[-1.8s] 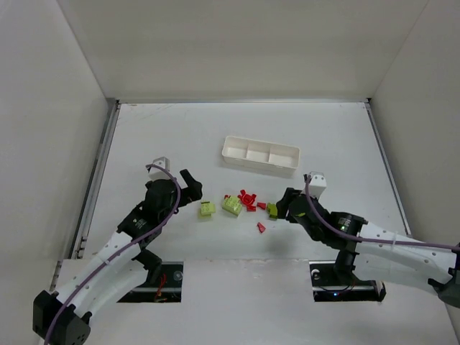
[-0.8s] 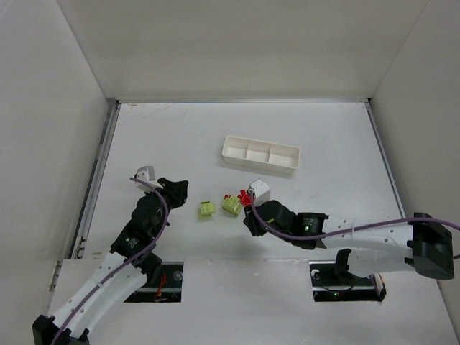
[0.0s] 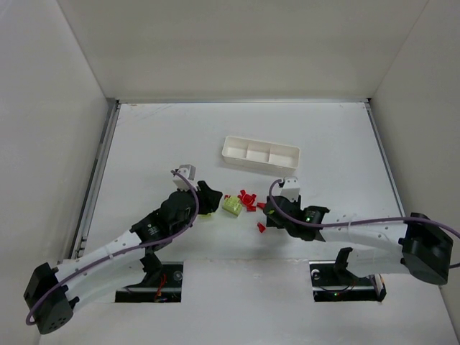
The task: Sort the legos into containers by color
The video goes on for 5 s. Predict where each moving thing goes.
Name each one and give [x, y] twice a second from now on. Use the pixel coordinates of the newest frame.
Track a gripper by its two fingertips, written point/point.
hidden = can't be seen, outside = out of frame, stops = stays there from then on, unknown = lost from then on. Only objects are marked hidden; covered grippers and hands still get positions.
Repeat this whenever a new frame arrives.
dark lime square lego brick: hidden [273, 211] [273, 211] [275, 203] [268, 197] [263, 193] [261, 195] [260, 196] [260, 196] [259, 198] [265, 192]
small dark lime lego brick: hidden [270, 207] [270, 207] [271, 200] [265, 194] [261, 190] [258, 192] [257, 193] [257, 193] [248, 188] [231, 180]
robot's left gripper: [210, 192]/[220, 192] [212, 190]/[224, 190] [217, 191]/[229, 191] [222, 190]/[235, 190] [241, 193]/[256, 192] [246, 193]/[258, 190] [248, 191]/[256, 187] [250, 189]/[256, 186] [252, 193]/[259, 189] [250, 191]/[255, 188] [225, 180]/[230, 177]
robot's right gripper: [269, 215]/[285, 214] [269, 211]/[280, 211] [269, 210]/[279, 211] [273, 205]/[281, 205] [260, 197]/[267, 196] [256, 196]/[263, 194] [254, 197]/[261, 196] [253, 199]/[260, 198] [253, 199]/[260, 197] [251, 199]/[258, 197] [267, 183]/[274, 183]

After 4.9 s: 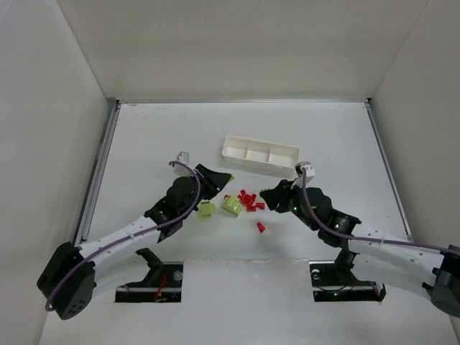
dark lime square lego brick: [265, 192] hidden [289, 158] stops
small dark lime lego brick: [229, 178] [238, 192] [253, 186] hidden hidden [276, 161] [276, 161] [276, 161] [276, 161] hidden [276, 161]
pale green lego brick: [236, 206] [236, 206] [236, 206] [236, 206] [236, 206] [236, 206] hidden hidden hidden [248, 177] [250, 178]
pale green lego brick: [235, 207] [235, 207] [235, 207] [235, 207] [235, 207] [235, 207] hidden hidden hidden [244, 181] [245, 182]
pale green lego brick: [230, 201] hidden [230, 201] [230, 201] [230, 201] [230, 201] [230, 201] [229, 202] [229, 201] [239, 175] [241, 173]
long dark lime lego brick: [230, 208] [230, 208] [230, 208] [230, 208] [230, 208] [230, 208] [230, 208] [230, 208] [229, 207] [237, 183] [238, 182]
robot's left gripper: [224, 178]/[229, 175] [235, 192]/[241, 190] [243, 189]/[250, 187] [271, 159]/[279, 158] [274, 154]/[290, 153] [242, 163]/[252, 163] [199, 177]/[208, 175] [196, 180]/[205, 178] [196, 182]/[204, 179] [206, 181]/[218, 178] [221, 173]/[230, 168]
robot's right gripper: [262, 191]/[269, 191] [283, 155]/[290, 156] [285, 148]/[300, 151] [303, 179]/[307, 181] [297, 185]/[307, 189] [261, 201]/[271, 199] [230, 210]/[243, 201] [228, 213]/[239, 206] [230, 208]/[237, 204] [239, 184]/[247, 182] [243, 182]/[247, 183]

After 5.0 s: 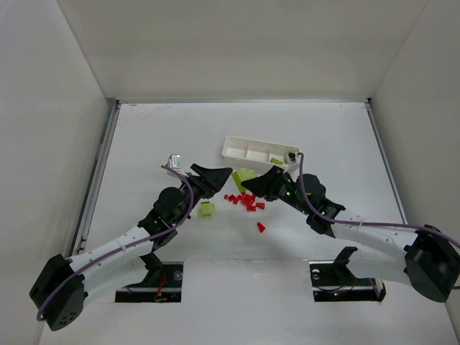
pale green lego brick: [250, 178] [249, 172] [246, 170] [245, 169] [244, 169] [240, 172] [239, 182] [240, 186] stops
pale green lego brick: [245, 182] [244, 176] [241, 175] [240, 174] [239, 174] [235, 177] [234, 187] [234, 191] stops
pale green lego brick: [241, 173] [240, 167] [238, 165] [237, 163] [236, 164] [232, 167] [231, 176] [232, 179] stops
long dark lime lego brick: [238, 182] [237, 175] [234, 173] [232, 172] [232, 172] [227, 175] [226, 184] [227, 186] stops
robot's left gripper: [221, 173]/[230, 168] [225, 169]/[231, 164] [229, 167]/[233, 163] [230, 166]/[232, 164] [231, 167]/[233, 165] [225, 170]/[227, 167] [224, 179]/[226, 176] [227, 183]/[228, 180] stops
robot's right gripper: [243, 182]/[247, 183] [242, 177]/[243, 179] [240, 174]/[240, 177] [237, 171]/[237, 175] [239, 171]/[239, 176] [240, 175]/[241, 182] [242, 178]/[244, 180] [240, 179]/[241, 181] [238, 181]/[240, 183] [235, 186]/[236, 188] [235, 187]/[236, 189]

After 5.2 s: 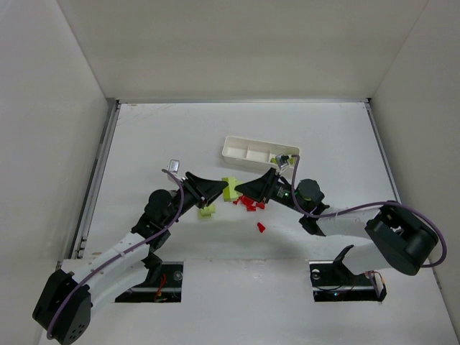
pale green lego brick: [239, 188] [245, 185] [246, 163] hidden [257, 155] stops
pale green lego brick: [233, 193] [231, 192] [223, 184] [219, 177] [223, 175] [227, 167] [231, 162] [233, 162] [241, 161] [250, 154] [255, 153]
pale green lego brick: [231, 182] [229, 181] [220, 173] [216, 168] [220, 166] [224, 157] [228, 153] [230, 153] [223, 151] [222, 151] [227, 155]
long dark lime lego brick: [226, 189] [223, 188] [216, 180] [211, 175] [216, 172] [219, 164] [223, 160] [225, 161] [219, 159] [219, 159] [223, 163]
robot's left gripper: [224, 185]/[226, 182] [221, 184]/[223, 180] [214, 178]/[216, 175] [208, 173]/[211, 169] [213, 172]/[217, 167] [217, 161]/[220, 157] [222, 157]/[223, 153] [224, 158]/[225, 154] [220, 158]/[221, 154] [216, 156]/[216, 152] [222, 161]/[223, 156]
robot's right gripper: [236, 187]/[237, 189] [243, 184]/[243, 186] [244, 162]/[248, 165] [245, 149]/[255, 151] [253, 149]/[268, 152] [252, 149]/[264, 152] [231, 166]/[236, 169] [231, 164]/[232, 166] [237, 165]/[237, 167] [251, 153]/[254, 156] [254, 147]/[265, 151]

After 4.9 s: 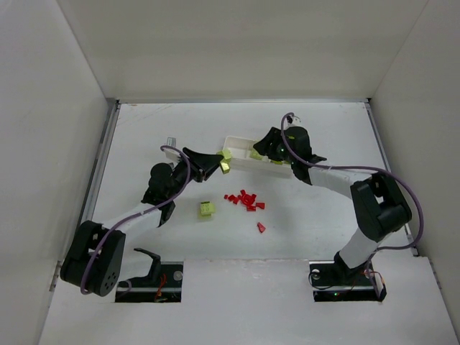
pale green lego brick: [226, 155] [229, 157] [237, 159] [239, 159] [255, 150] [263, 147] [262, 152] [262, 154] hidden hidden hidden
long dark lime lego brick: [223, 162] [226, 164] [233, 166] [235, 166] [233, 164] [232, 163] [238, 164] [267, 153] [281, 157] [283, 160] [285, 161]
robot's left gripper: [221, 160]/[222, 156] [223, 162]/[224, 158] [231, 163]/[232, 159] [233, 163]/[234, 159] [232, 162]/[233, 158] [230, 160]/[231, 157] [234, 164]/[235, 160] [262, 149]/[265, 146] [278, 153]/[285, 152] [281, 154]/[291, 154] [267, 149]/[279, 149]
robot's right gripper: [255, 145]/[264, 148] [251, 145]/[262, 148] [238, 154]/[243, 158] [237, 155]/[239, 158] [250, 150]/[250, 153] [261, 143]/[265, 147] [258, 139]/[267, 144] [303, 160]/[306, 162] [309, 183]/[317, 188] [305, 185]/[315, 191] [296, 187]/[300, 189]

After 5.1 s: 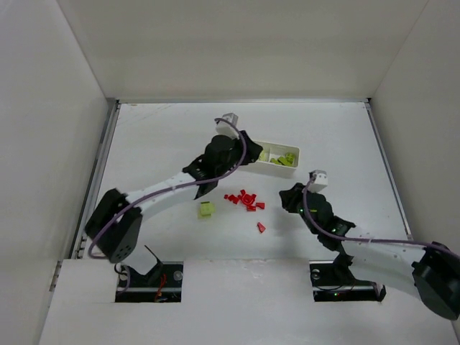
two-tone green lego stack: [207, 209] [207, 209] [207, 209] [206, 209] [207, 208] [217, 195] [226, 174] [222, 165] [223, 164] [226, 166] [228, 167]
robot's left gripper: [254, 148]/[262, 148] [198, 176]/[203, 173] [184, 190]/[188, 186] [183, 189]/[188, 185] [185, 189]/[190, 185] [189, 185]/[197, 178] [204, 167]/[210, 160] [210, 163]/[213, 156] [211, 162]/[214, 155] [215, 164]/[218, 156] [215, 167]/[220, 159]
robot's right gripper: [280, 191]/[284, 192] [214, 211]/[226, 198] [208, 216]/[217, 199] [206, 215]/[213, 199] [203, 211]/[206, 204] [223, 192]/[229, 189] [229, 170]/[232, 172] [227, 162]/[227, 166] [228, 161]/[227, 166] [231, 162]/[231, 167] [233, 165]/[234, 170]

